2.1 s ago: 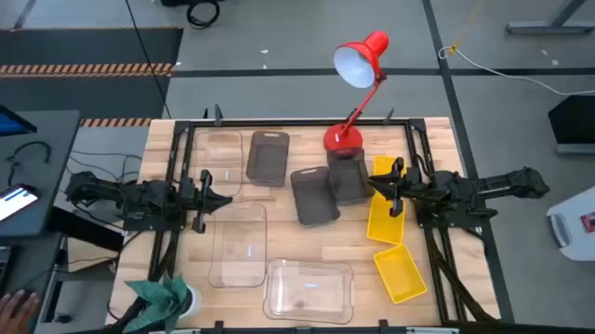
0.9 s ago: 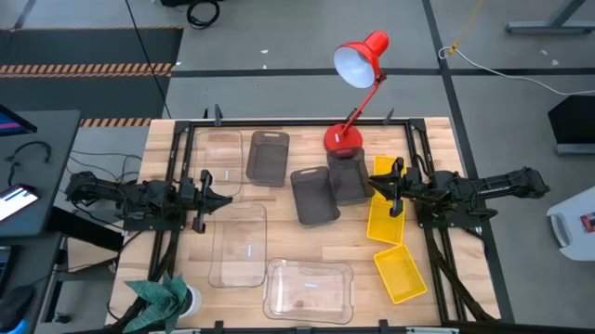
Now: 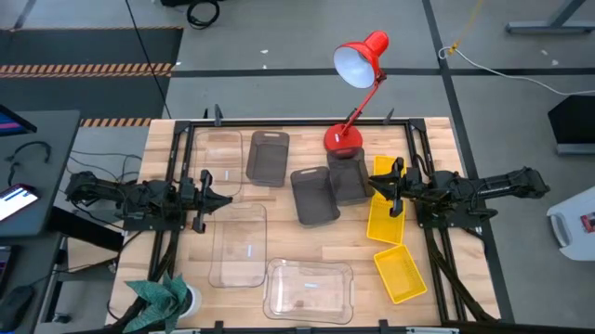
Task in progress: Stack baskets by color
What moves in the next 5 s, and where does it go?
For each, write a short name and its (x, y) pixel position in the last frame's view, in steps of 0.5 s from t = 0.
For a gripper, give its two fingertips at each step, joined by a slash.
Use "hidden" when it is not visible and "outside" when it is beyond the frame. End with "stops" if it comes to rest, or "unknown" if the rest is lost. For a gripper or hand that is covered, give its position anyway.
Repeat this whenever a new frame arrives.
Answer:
robot's right gripper: (369, 182)/(369, 178) (369, 182)/(369, 178) (369, 179)/(370, 174) (379, 164)/(380, 160) (379, 168)/(378, 165) (365, 176)/(365, 173) (361, 182)/(361, 178) (359, 175)/(361, 171) (364, 173)/(365, 169) (365, 189)/(367, 180) (374, 201)/(377, 193)

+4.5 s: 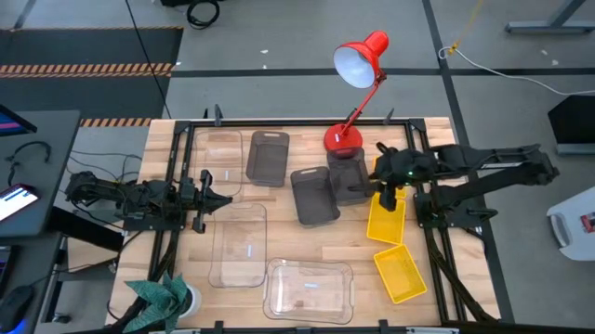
robot's right gripper: (365, 189)/(367, 180) (374, 201)/(377, 193) (385, 240)/(385, 231) (390, 260)/(389, 253) (390, 268)/(390, 261) (398, 273)/(401, 267) (385, 257)/(386, 250) (379, 257)/(378, 250) (381, 258)/(379, 251) (384, 257)/(382, 251) (383, 258)/(383, 258)

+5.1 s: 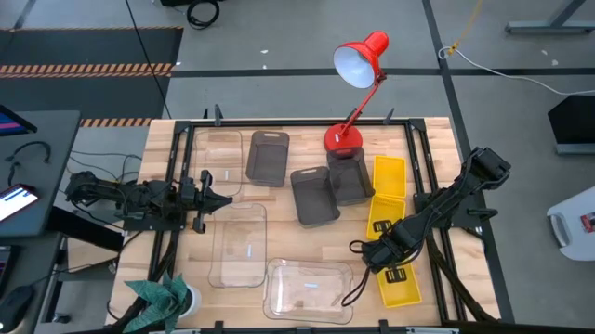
yellow basket: (397, 277) (398, 263) (394, 238) (390, 220) (389, 219) (388, 222) stops
robot's right gripper: (384, 259)/(384, 258) (386, 252)/(386, 251) (387, 215)/(387, 214) (384, 195)/(384, 195) (384, 199)/(384, 197) (386, 202)/(386, 197) (387, 188)/(388, 182) (388, 197)/(389, 189) (385, 199)/(386, 189) (387, 200)/(387, 195) (391, 197)/(391, 197)

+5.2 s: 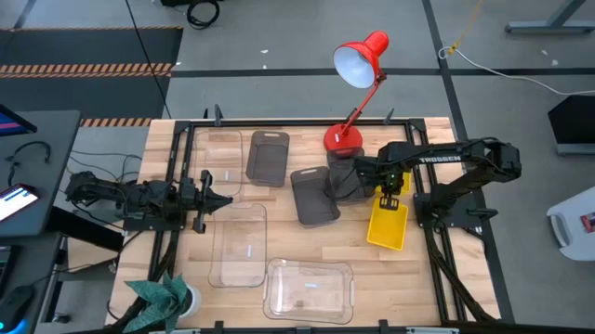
yellow basket: (394, 172) (396, 183) (394, 206) (389, 221) (384, 226) stops
robot's right gripper: (390, 193)/(390, 193) (391, 203)/(391, 203) (392, 229)/(392, 229) (386, 245)/(386, 245) (381, 250)/(381, 249) (390, 252)/(391, 245) (378, 248)/(379, 243) (372, 238)/(372, 233) (357, 213)/(358, 208) (350, 205)/(350, 195) (350, 204)/(349, 195)

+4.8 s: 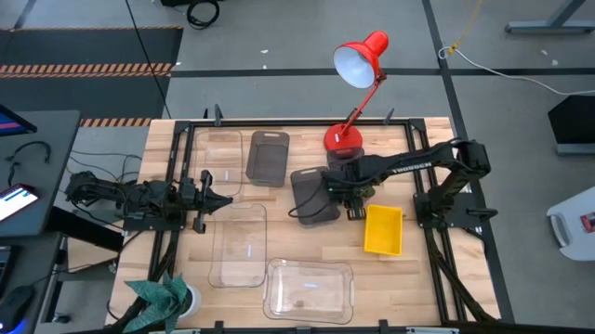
dark gray basket: (350, 176) (350, 176) (348, 176) (340, 176) (333, 175) (326, 182) (320, 190) (313, 199) stops
robot's right gripper: (348, 203)/(347, 194) (353, 206)/(352, 198) (355, 203)/(354, 203) (356, 192)/(356, 192) (338, 207)/(338, 207) (325, 219)/(325, 219) (321, 227)/(321, 227) (328, 233)/(327, 226) (326, 224)/(325, 213) (295, 196)/(294, 186) (279, 187)/(278, 177)

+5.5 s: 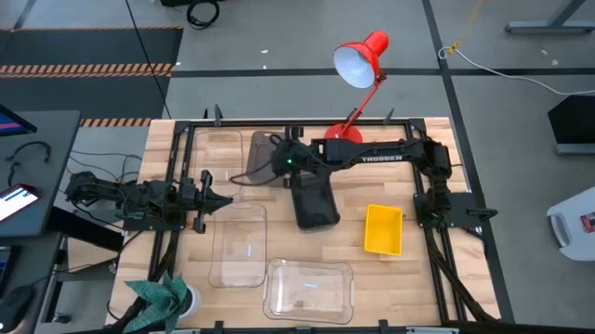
robot's left gripper: (231, 200)/(231, 201) (231, 197)/(231, 197) (229, 183)/(229, 184) (235, 180)/(235, 181) (249, 177)/(251, 183) (263, 169)/(266, 176) (271, 169)/(275, 179) (271, 174)/(273, 184) (268, 177)/(270, 186) (267, 182)/(268, 187) (271, 181)/(271, 181)
robot's right gripper: (279, 160)/(280, 149) (290, 166)/(290, 159) (318, 175)/(318, 170) (344, 176)/(345, 170) (364, 177)/(364, 171) (365, 192)/(365, 186) (375, 193)/(374, 187) (371, 179)/(371, 179) (372, 184)/(372, 183) stops

